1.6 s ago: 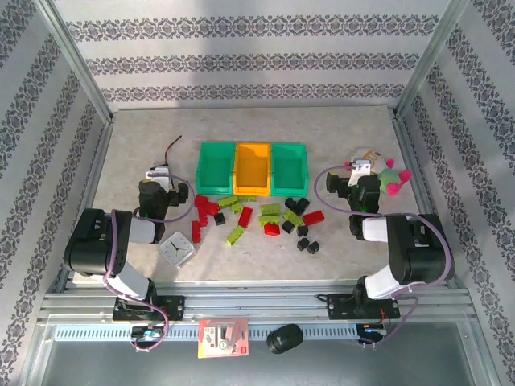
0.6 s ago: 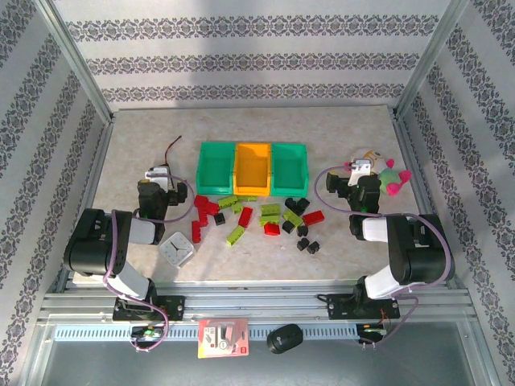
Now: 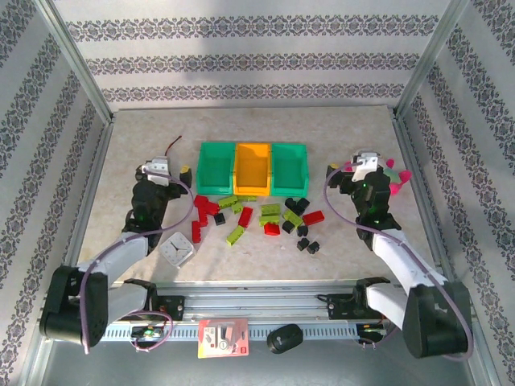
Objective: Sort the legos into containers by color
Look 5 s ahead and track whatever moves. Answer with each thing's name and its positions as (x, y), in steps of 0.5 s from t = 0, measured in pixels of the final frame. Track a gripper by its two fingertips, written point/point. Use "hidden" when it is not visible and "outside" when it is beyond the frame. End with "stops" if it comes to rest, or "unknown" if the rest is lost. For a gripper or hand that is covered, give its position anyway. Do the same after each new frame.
red lego brick: (313, 217) (313, 217) (313, 217) (315, 218) (317, 218) (318, 217) (319, 217) hidden hidden hidden (285, 171)
robot's left gripper: (154, 164)/(184, 166) (215, 178)/(238, 200) (238, 197)/(254, 222) (239, 196)/(255, 222) (240, 197)/(256, 223) (241, 198)/(257, 224) (241, 198)/(256, 224) (239, 197)/(255, 223) (233, 195)/(251, 220) (227, 197)/(246, 220) (222, 196)/(244, 215)
robot's right gripper: (334, 164)/(364, 164) (303, 194)/(331, 189) (304, 212)/(332, 210) (304, 214)/(330, 213) (311, 214)/(335, 217) (314, 212)/(328, 217) (317, 211)/(329, 216) (310, 200)/(318, 202) (286, 162)/(293, 163) (281, 161)/(291, 162) (284, 156)/(306, 157)

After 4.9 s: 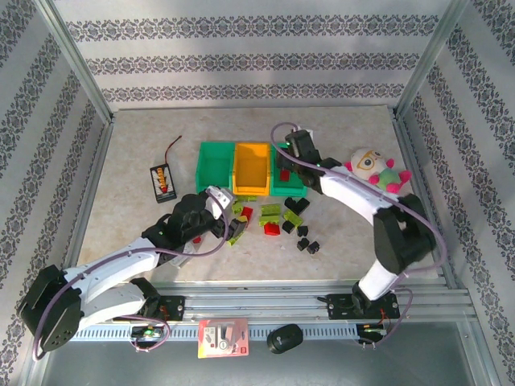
long lime green lego brick: (236, 236) (236, 236) (236, 236) hidden hidden hidden (252, 168) (250, 164) stops
robot's left gripper: (223, 197)/(245, 217) (221, 203)/(245, 217) (225, 221)/(245, 232) (233, 229)/(239, 232) (239, 202)/(245, 204) (252, 168)/(256, 170) (246, 160)/(264, 168) (219, 187)/(245, 195) (224, 202)/(246, 219) stops
robot's right gripper: (283, 155)/(303, 156) (292, 184)/(317, 181) (291, 199)/(315, 196) (291, 200)/(315, 197) (290, 200)/(314, 197) (291, 198)/(315, 195) (295, 203)/(320, 200) (292, 211)/(317, 208) (292, 225)/(311, 224) (296, 228)/(309, 228) (300, 232)/(310, 233)

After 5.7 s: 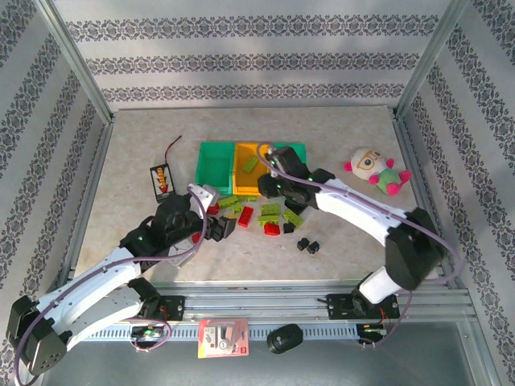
small black lego brick: (303, 244) (303, 244) (303, 244) (303, 244) (303, 244) (302, 243) hidden hidden (208, 173) stops
robot's left gripper: (211, 200)/(235, 217) (202, 200)/(228, 214) (196, 203)/(223, 214) (199, 207)/(225, 218) (220, 204)/(241, 223) (221, 203)/(241, 224) (218, 206)/(238, 226) (210, 206)/(233, 224) (204, 209)/(229, 224) (185, 214)/(211, 217) (185, 224)/(200, 224)
robot's right gripper: (262, 185)/(269, 184) (221, 163)/(228, 161) (215, 160)/(230, 156) (258, 186)/(277, 181) (292, 236)/(311, 230) (296, 244)/(309, 240) (280, 219)/(288, 217) (228, 164)/(234, 163) (218, 164)/(232, 160) (233, 178)/(253, 169) (238, 201)/(257, 187)

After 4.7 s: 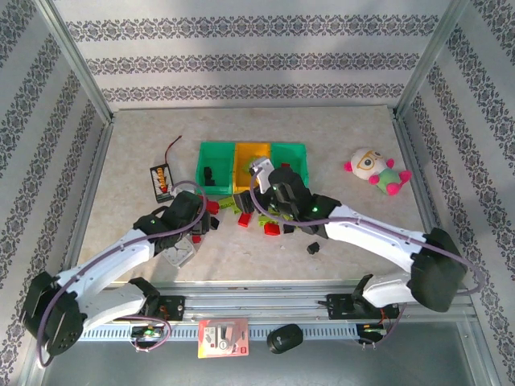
red lego brick: (196, 232) (196, 232) hidden hidden hidden (291, 165) stops
robot's left gripper: (182, 217)/(203, 218) (188, 227)/(201, 228) (193, 228)/(199, 229) (211, 193)/(216, 193) (267, 164)/(272, 165) (283, 157)/(292, 160) (255, 151)/(281, 160) (202, 194)/(231, 196) (224, 209)/(245, 214) (237, 219)/(251, 222) (243, 209)/(251, 211)
robot's right gripper: (237, 193)/(256, 181) (239, 203)/(258, 188) (239, 206)/(258, 191) (256, 205)/(275, 190) (281, 201)/(302, 190) (289, 204)/(312, 195) (285, 207)/(307, 197) (272, 210)/(292, 199) (268, 211)/(288, 199) (269, 210)/(290, 198) (275, 210)/(296, 198)

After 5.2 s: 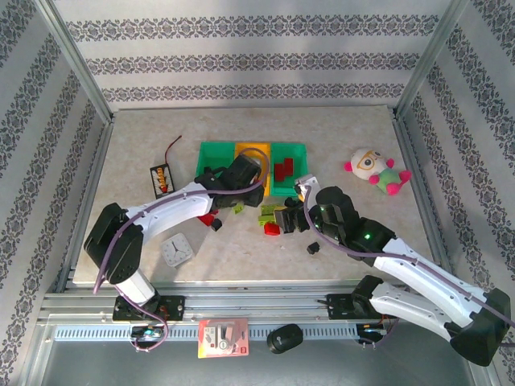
red lego brick: hidden (288, 163) (293, 175) stops
robot's left gripper: (250, 192)/(259, 195) (280, 164)/(288, 167) (280, 158)/(300, 167) (248, 167)/(275, 177) (227, 196)/(252, 196) (228, 204)/(247, 201) (228, 204)/(244, 201) (226, 210)/(241, 207) (227, 207)/(237, 206) (236, 179)/(247, 178) (248, 166)/(260, 166)
robot's right gripper: (277, 209)/(298, 197) (284, 209)/(305, 199) (291, 207)/(313, 198) (291, 209)/(313, 201) (284, 212)/(306, 203) stops

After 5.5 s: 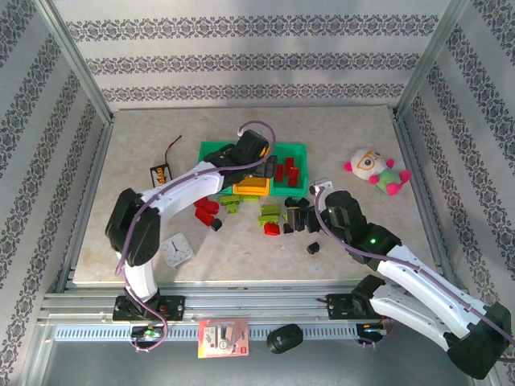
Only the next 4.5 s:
small lime green lego brick: (232, 208) hidden hidden hidden hidden hidden (254, 179) (257, 176) stops
robot's left gripper: (241, 161)/(269, 164) (228, 181)/(256, 184) (225, 202)/(241, 201) (227, 208)/(237, 207) (232, 197)/(240, 197) (245, 161)/(253, 161) (237, 159)/(261, 163) (228, 170)/(253, 181) (219, 174)/(241, 195) (219, 181)/(240, 203)
robot's right gripper: (290, 209)/(313, 202) (289, 211)/(312, 204) (289, 211)/(312, 204) (289, 210)/(312, 204) (289, 210)/(312, 203) (289, 210)/(312, 203) (290, 212)/(313, 205) (292, 218)/(313, 216) (285, 228)/(300, 227) (282, 225)/(295, 224)

